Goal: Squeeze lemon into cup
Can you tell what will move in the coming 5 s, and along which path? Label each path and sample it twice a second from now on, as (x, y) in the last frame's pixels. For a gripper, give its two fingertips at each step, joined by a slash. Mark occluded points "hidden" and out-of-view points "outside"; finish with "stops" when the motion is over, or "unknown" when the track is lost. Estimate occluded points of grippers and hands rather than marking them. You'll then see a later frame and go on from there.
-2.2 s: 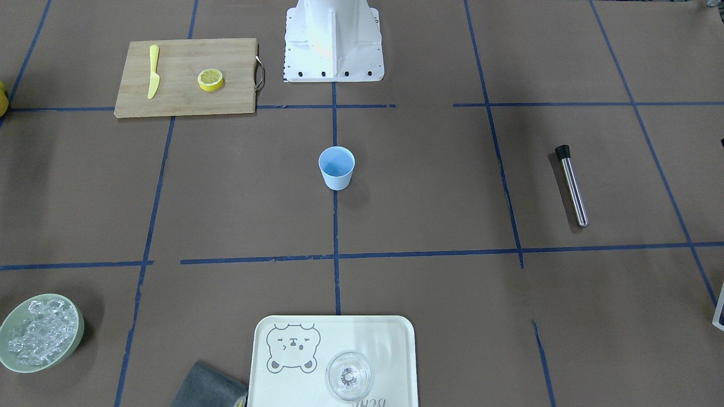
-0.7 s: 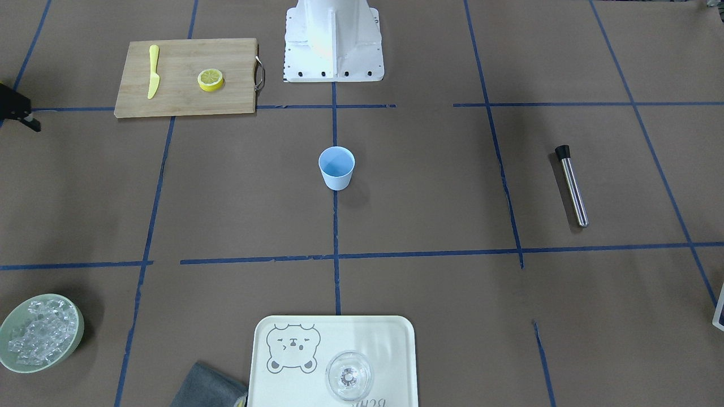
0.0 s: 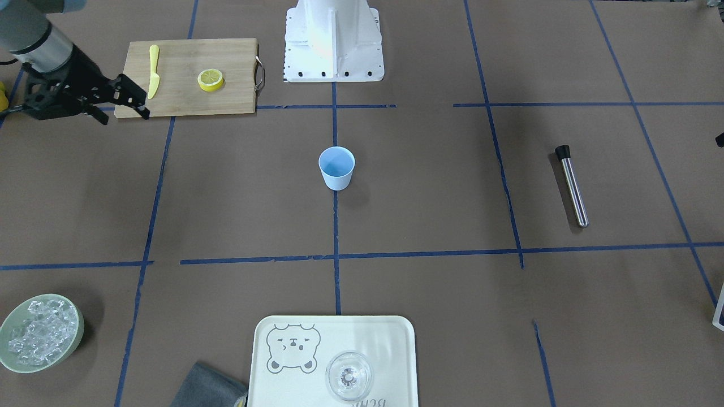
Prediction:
robot's left gripper: outside/(713, 145) outside/(705, 143) outside/(704, 143) outside/(704, 142) outside/(705, 142) outside/(705, 142) outside/(705, 139) outside/(704, 135) outside/(704, 135) stops
robot's right gripper: (174, 106)/(137, 109) (223, 80)/(189, 82) (225, 74)/(191, 74) (222, 77)/(189, 76) (223, 77)/(190, 77) (224, 77)/(192, 77) (228, 77)/(196, 77) (230, 81)/(199, 80) (225, 84)/(201, 83) (216, 86)/(205, 85) (206, 82)/(195, 81)

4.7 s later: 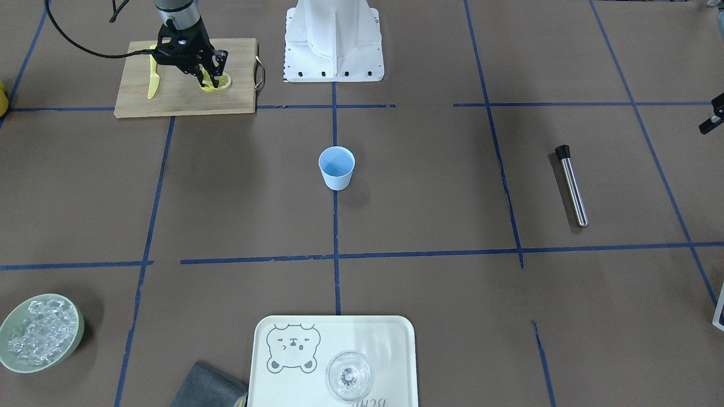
lemon slice: (208, 78) (218, 80) (229, 85) (271, 114) (312, 142) (329, 154) (332, 162) (336, 172) stops
robot's left gripper: outside/(702, 131) outside/(701, 130) outside/(701, 131) outside/(700, 131) outside/(701, 130) outside/(700, 130) (705, 159)/(668, 144) (638, 187)/(604, 182) (602, 210)/(571, 210) (594, 212)/(567, 211) (593, 213)/(570, 212)
robot's right gripper: (214, 84)/(203, 84) (206, 83)/(194, 83) (245, 97)/(233, 97) (313, 132)/(299, 131) (337, 163)/(322, 161) (340, 165)/(322, 162) (348, 159)/(316, 155) (279, 161)/(242, 155) (227, 170)/(188, 164) stops

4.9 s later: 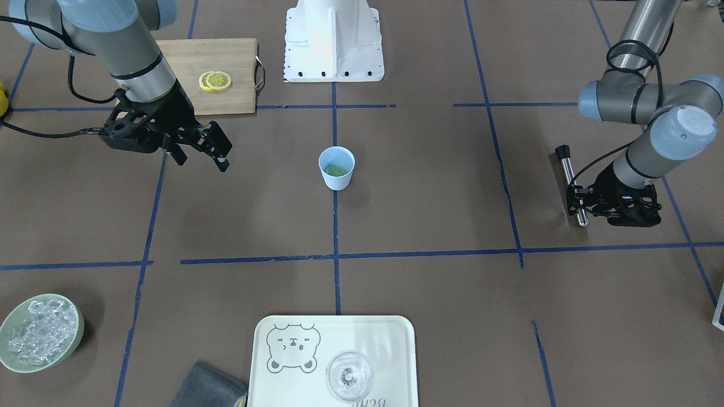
steel muddler with black tip: (571, 185) (571, 185) (570, 185) (522, 175) (432, 154) (344, 134) (312, 132) (316, 140) (320, 148) (322, 152) (324, 157)
robot's left gripper: (593, 213)/(570, 212) (589, 213)/(568, 212) (581, 211)/(565, 210) (565, 207)/(553, 205) (471, 179)/(459, 172) (332, 148)/(321, 138) (304, 132)/(292, 122) (314, 146)/(301, 137) (314, 148)/(302, 140) (318, 157)/(307, 150) (321, 162)/(310, 155)
robot's right gripper: (224, 170)/(186, 163) (224, 169)/(186, 163) (225, 168)/(186, 162) (225, 167)/(186, 162) (202, 166)/(163, 159) (145, 178)/(104, 170) (106, 188)/(64, 180) stops

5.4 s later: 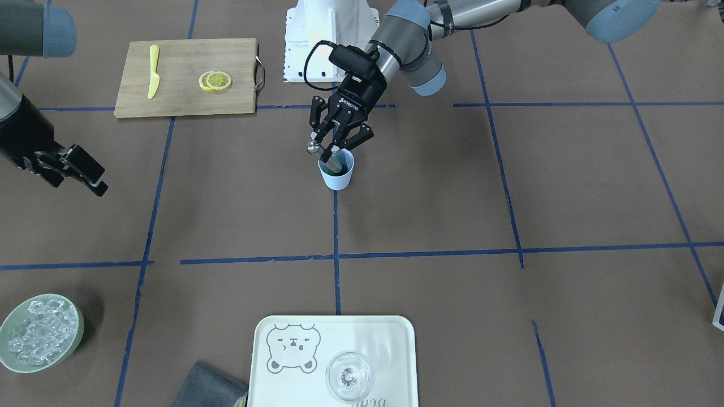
steel muddler with black tip: (326, 159) (318, 145) (309, 131) (356, 138) (417, 151) (477, 163) (534, 173) (569, 179) (576, 182) stops
robot's left gripper: (320, 160)/(310, 153) (309, 140)/(298, 133) (299, 121)/(287, 112) (337, 147)/(323, 139) (413, 189)/(399, 182) (515, 196)/(503, 190) (568, 200)/(557, 199) (585, 206)/(573, 206) (589, 209)/(577, 209) (589, 209)/(577, 209) (599, 209)/(572, 209)

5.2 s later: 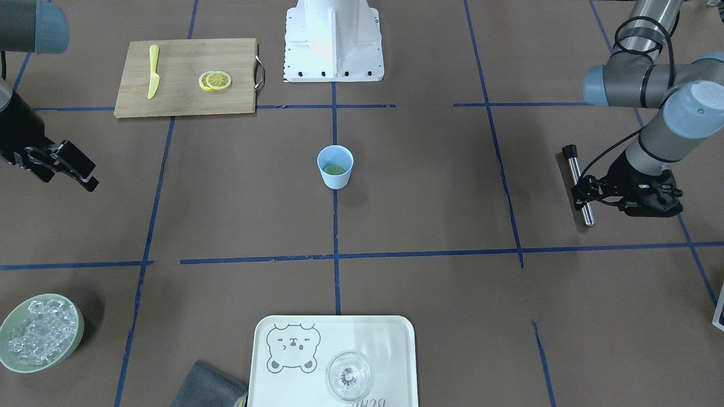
robot's left gripper: (615, 209)/(577, 208) (682, 198)/(640, 190) outside/(717, 180) outside outside outside outside outside outside stops
robot's right gripper: (94, 188)/(53, 180) (18, 205)/outside outside outside outside stops

